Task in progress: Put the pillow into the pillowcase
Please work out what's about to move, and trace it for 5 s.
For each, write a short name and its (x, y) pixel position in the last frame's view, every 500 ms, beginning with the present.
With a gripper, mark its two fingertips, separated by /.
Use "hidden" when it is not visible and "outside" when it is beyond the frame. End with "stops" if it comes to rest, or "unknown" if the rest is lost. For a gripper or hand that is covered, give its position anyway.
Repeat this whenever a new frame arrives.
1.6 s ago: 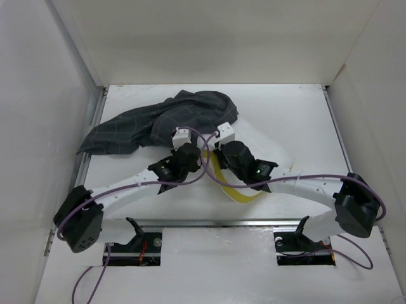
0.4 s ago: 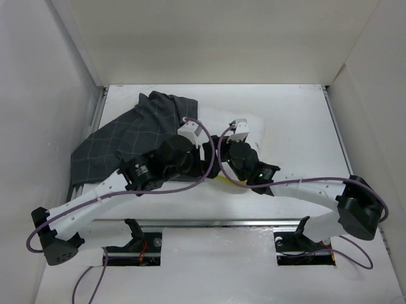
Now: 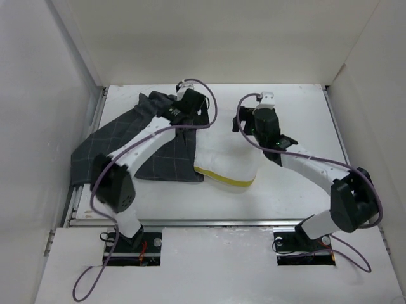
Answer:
white pillow with yellow edge: (226, 146) (226, 146) (226, 146) (230, 161) (235, 178) (243, 185) (245, 188) (246, 186) (245, 176) (244, 164) (245, 157)
dark grey checked pillowcase: (144, 144) (144, 144) (144, 144) (157, 146) (171, 149) (178, 144) (182, 139) (183, 137) (183, 129) (182, 118) (181, 117)
robot's left gripper: (180, 127)/(203, 124) (177, 118)/(194, 119) (187, 117)/(188, 117) (218, 106)/(219, 107) (243, 160)/(243, 160) (225, 143)/(248, 152) (190, 171)/(214, 172) (191, 200)/(212, 200) (192, 175)/(201, 174) (187, 169)/(197, 168) (195, 171)/(196, 171)
robot's right gripper: (233, 119)/(253, 120) (224, 113)/(240, 105) (218, 117)/(218, 117) (222, 121)/(222, 121) (234, 135)/(234, 135) (254, 138)/(254, 138) (243, 141)/(263, 142) (235, 161)/(254, 154) (228, 181)/(246, 170) (215, 177)/(232, 164) (220, 166)/(220, 166)

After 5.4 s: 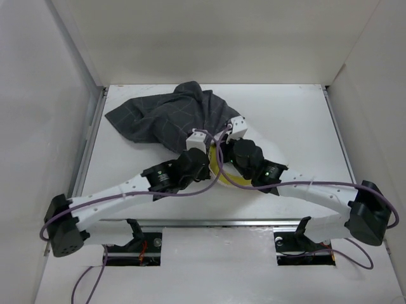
white pillow with yellow edge: (243, 151) (222, 144) (215, 144) (212, 146) (193, 159) (193, 164) (192, 166) (193, 161) (194, 156) (207, 142) (211, 138)
dark grey checked pillowcase: (176, 118) (147, 127) (140, 130) (144, 127) (175, 106) (197, 110) (211, 112) (209, 109) (209, 106) (218, 104) (241, 116)
robot's left gripper: (210, 166)/(211, 166) (200, 179)/(217, 185) (173, 165)/(198, 160) (161, 152)/(182, 143) (179, 135)/(201, 132) (180, 141)/(205, 141) (209, 177)/(229, 187) (214, 172)/(216, 172) (214, 166)/(215, 166) (230, 147)/(232, 147) (211, 149)/(228, 150)
robot's right gripper: (217, 141)/(217, 141) (197, 140)/(199, 139) (200, 118)/(221, 115) (217, 122)/(234, 120) (203, 184)/(216, 173) (231, 141)/(251, 137) (262, 136)/(283, 141) (255, 152)/(274, 155) (245, 145)/(245, 145) (242, 140)/(242, 140) (244, 179)/(244, 179)

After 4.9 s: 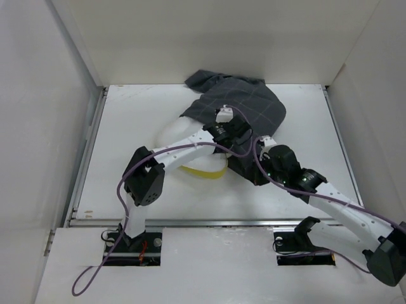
white pillow with yellow edge: (210, 136) (215, 144) (215, 144) (217, 142) (219, 132) (212, 131) (206, 136) (201, 141) (203, 140) (221, 127) (232, 129)
dark grey checked pillowcase: (239, 115) (249, 120) (249, 120) (250, 119) (244, 118) (229, 118) (218, 117) (208, 117) (210, 116) (217, 107) (228, 109)
robot's left gripper: (218, 147)/(224, 148) (196, 156)/(220, 153) (179, 172)/(200, 164) (196, 161)/(197, 160) (207, 142)/(208, 142) (215, 123)/(216, 123) (210, 144)/(228, 140) (176, 181)/(193, 172) (159, 163)/(179, 148) (155, 149)/(175, 138) (183, 162)/(204, 162)
robot's right gripper: (244, 177)/(244, 177) (244, 182)/(250, 180) (227, 148)/(238, 144) (227, 142)/(227, 142) (203, 125)/(203, 125) (201, 120)/(201, 120) (204, 126)/(204, 126) (212, 163)/(220, 156) (197, 185)/(209, 176) (245, 153)/(262, 156) (220, 162)/(236, 155)

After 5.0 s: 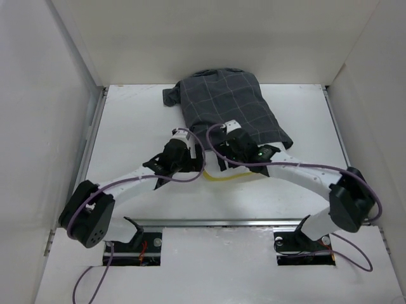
white pillow with yellow edge: (233, 129) (233, 128) (238, 127) (237, 124) (219, 123) (205, 129) (196, 129) (189, 125) (191, 127) (191, 127) (187, 119)
dark grey checked pillowcase: (228, 109) (228, 109) (235, 111) (231, 111) (206, 114) (190, 118) (181, 119) (177, 114) (180, 117) (181, 118) (178, 114)
robot's left gripper: (183, 162)/(204, 162) (183, 155)/(203, 155) (198, 147)/(203, 148) (208, 145)/(209, 145) (211, 164)/(211, 164) (195, 158)/(216, 166) (206, 165)/(228, 169) (185, 154)/(206, 152) (214, 157)/(236, 166) (224, 154)/(236, 158) (214, 145)/(215, 145)
robot's right gripper: (220, 162)/(236, 155) (228, 156)/(228, 156) (236, 153)/(236, 153) (245, 134)/(245, 134) (221, 128)/(221, 128) (208, 141)/(228, 145) (251, 138)/(269, 145) (222, 152)/(237, 151) (256, 138)/(273, 144) (266, 140)/(284, 147) (262, 148)/(280, 154)

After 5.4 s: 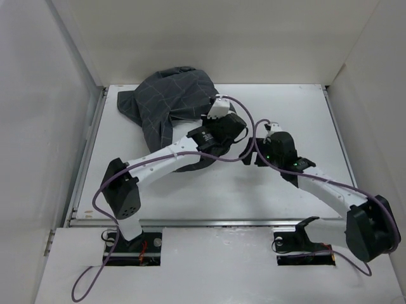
white pillow with yellow edge: (183, 114) (183, 115) (208, 114) (229, 117) (225, 128) (225, 128) (224, 128) (225, 131) (226, 136) (226, 139) (226, 139)
dark grey checked pillowcase: (176, 111) (176, 111) (207, 115) (229, 121) (223, 131) (223, 131) (224, 130) (225, 134) (226, 140) (225, 144) (225, 144)
robot's left gripper: (206, 126)/(207, 126) (205, 129)/(206, 129) (206, 132)/(207, 132) (200, 143)/(221, 142) (189, 179)/(207, 178) (200, 186)/(206, 185) (220, 170)/(221, 169) (215, 159)/(222, 157) (188, 191)/(209, 188) (161, 179)/(184, 169) (170, 174)/(191, 164)
robot's right gripper: (239, 156)/(256, 156) (225, 138)/(232, 138) (250, 142)/(250, 142) (250, 172)/(261, 170) (237, 159)/(250, 152) (216, 163)/(225, 151) (218, 150)/(218, 150) (222, 153)/(222, 153) (215, 172)/(215, 172) (220, 206)/(226, 198) (228, 175)/(245, 166)

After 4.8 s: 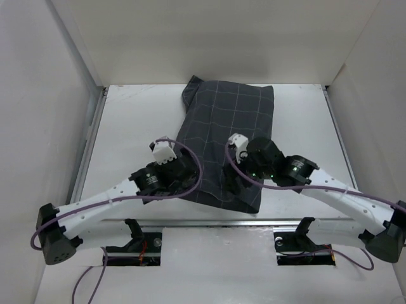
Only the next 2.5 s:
white pillow with yellow edge: (226, 139) (226, 139) (221, 140) (216, 139) (208, 137) (207, 137)
dark grey checked pillowcase: (225, 144) (225, 144) (219, 143) (214, 142) (206, 140) (206, 140)
robot's left gripper: (171, 175)/(194, 165) (176, 188)/(189, 182) (166, 175)/(167, 175) (140, 164)/(147, 157) (95, 110)/(110, 91) (177, 125)/(201, 120)
robot's right gripper: (223, 187)/(236, 174) (241, 195)/(256, 191) (251, 197)/(251, 197) (235, 199)/(254, 194) (243, 123)/(265, 128) (287, 103)/(306, 114)

